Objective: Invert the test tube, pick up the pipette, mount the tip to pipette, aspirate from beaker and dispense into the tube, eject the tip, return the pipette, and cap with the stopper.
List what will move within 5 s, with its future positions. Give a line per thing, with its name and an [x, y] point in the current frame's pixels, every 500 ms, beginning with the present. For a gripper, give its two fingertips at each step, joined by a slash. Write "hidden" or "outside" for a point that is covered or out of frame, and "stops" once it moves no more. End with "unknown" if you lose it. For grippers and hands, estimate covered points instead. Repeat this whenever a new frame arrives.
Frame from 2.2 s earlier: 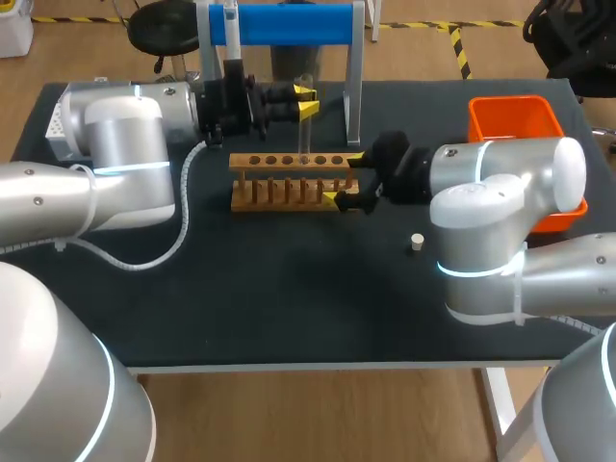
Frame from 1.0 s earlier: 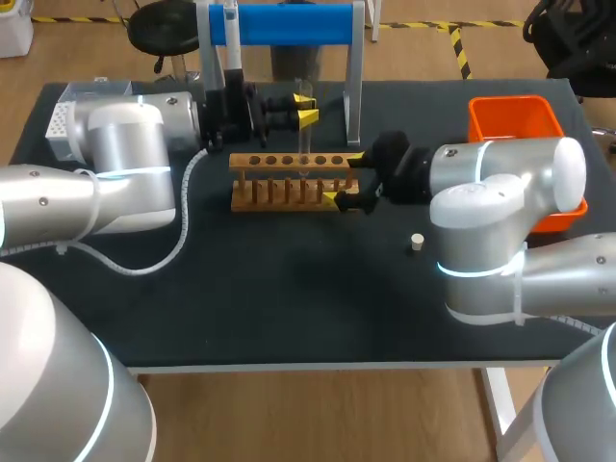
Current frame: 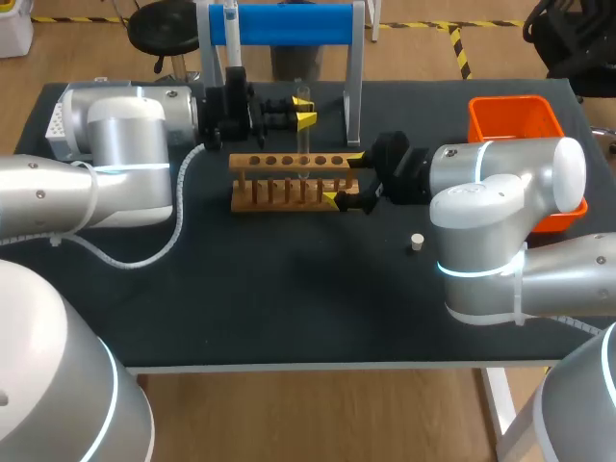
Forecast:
clear glass test tube: [303, 133] [304, 135] [304, 137] [304, 141] [303, 143] stops
robot's left gripper: [314, 108]/[316, 114] [315, 110]/[317, 116] [315, 113]/[317, 120] [315, 117]/[316, 123] [314, 120]/[315, 126] [313, 119]/[315, 129] [306, 107]/[313, 136] [265, 107]/[276, 134] [261, 109]/[274, 136] [159, 128]/[184, 150] [88, 134]/[127, 148]

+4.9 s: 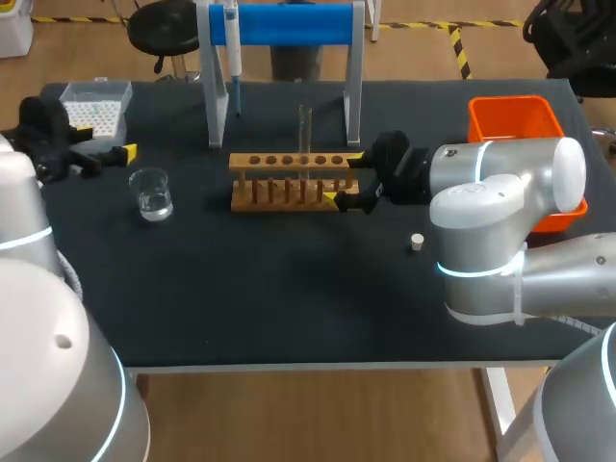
robot's left gripper: [97, 132]/[134, 147] [69, 133]/[114, 144] [58, 133]/[104, 140] [53, 128]/[97, 135] [53, 127]/[96, 135] [53, 127]/[96, 135] [48, 119]/[92, 127] [54, 109]/[96, 118] [64, 103]/[105, 111] [77, 100]/[109, 107] [81, 100]/[107, 104]

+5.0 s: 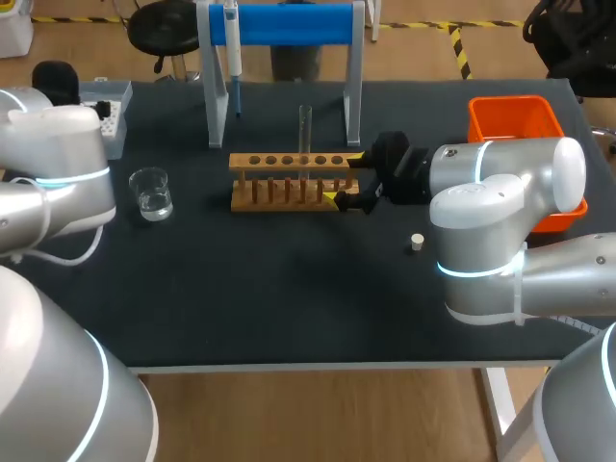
robot's left gripper: [81, 100]/[107, 104] [87, 100]/[105, 103] [88, 102]/[105, 105] [89, 105]/[106, 107] [89, 105]/[106, 107] [90, 104]/[106, 106] [92, 104]/[103, 106] [94, 104]/[100, 105] [95, 104]/[98, 104] [93, 96]/[96, 97] [92, 87]/[95, 87]

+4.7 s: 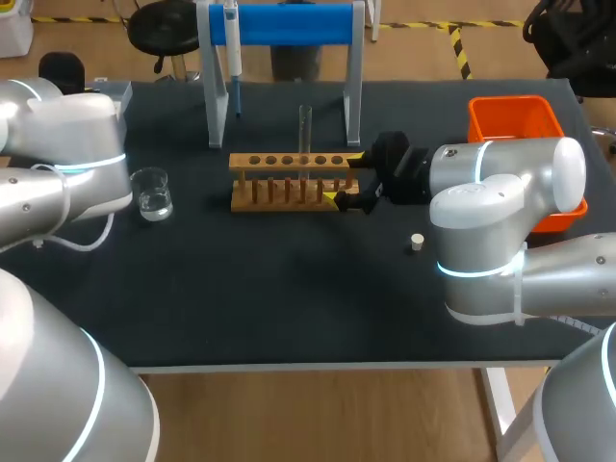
blue pipette tip: hidden hidden hidden hidden hidden [161, 114] [177, 125] [207, 136] [242, 144] [269, 146] [290, 147]
robot's left gripper: [93, 92]/[96, 93] [91, 82]/[94, 83] [100, 65]/[103, 66] [116, 70]/[118, 72] [124, 76]/[126, 78] [176, 101]/[177, 103] [183, 106]/[185, 108] [207, 116]/[208, 118] [268, 131]/[269, 133] [296, 131]/[297, 134] [299, 130]/[300, 132]

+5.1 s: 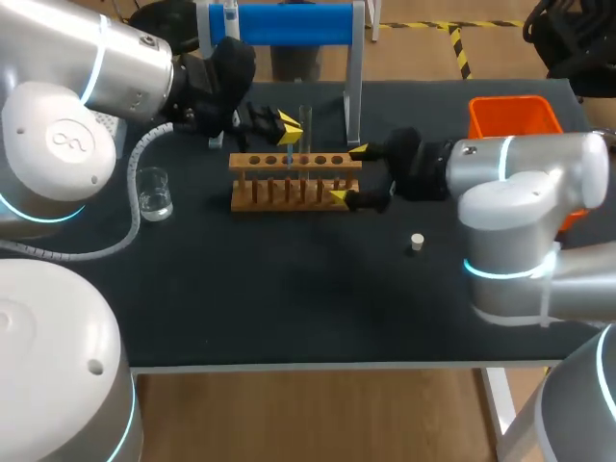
blue pipette tip: [290, 147] [290, 147] [291, 147] [291, 147] [291, 147] [291, 147] [291, 147] [291, 147] [293, 148] [347, 155] [415, 164]
robot's left gripper: [299, 130]/[300, 133] [300, 130]/[301, 133] [300, 130]/[301, 132] [300, 130]/[301, 132] [300, 130]/[301, 132] [300, 130]/[301, 132] [300, 130]/[301, 132] [300, 130]/[301, 132] [297, 125]/[303, 137] [292, 113]/[308, 150] [292, 112]/[308, 150]
robot's right gripper: [330, 193]/[346, 158] [338, 182]/[344, 143] [342, 176]/[338, 138] [325, 175]/[315, 138] [303, 170]/[294, 141] [288, 164]/[281, 138] [277, 159]/[273, 141] [273, 153]/[271, 144] [276, 151]/[275, 148] [328, 159]/[327, 156] [395, 166]/[394, 164]

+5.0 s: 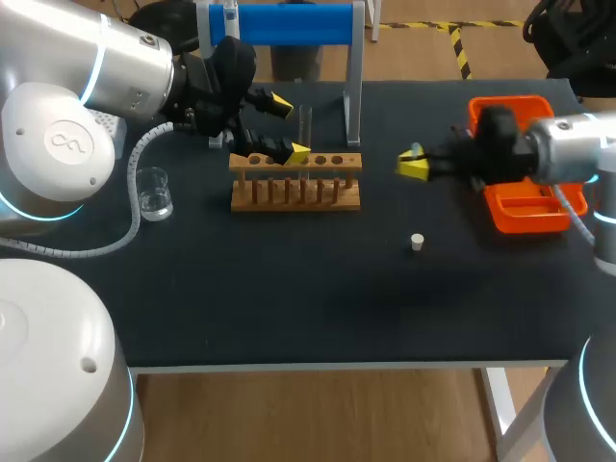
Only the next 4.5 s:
blue pipette tip: [415, 164] [458, 172] [475, 179] stops
robot's left gripper: [292, 112]/[308, 150] [292, 112]/[308, 150] [292, 112]/[308, 150] [283, 102]/[301, 139] [206, 89]/[238, 117] [173, 73]/[212, 91] [180, 57]/[221, 70] [186, 41]/[230, 51] [192, 35]/[237, 40] [199, 30]/[244, 35]
robot's right gripper: [395, 166]/[394, 164] [441, 175]/[440, 173] [456, 182]/[455, 180] stops

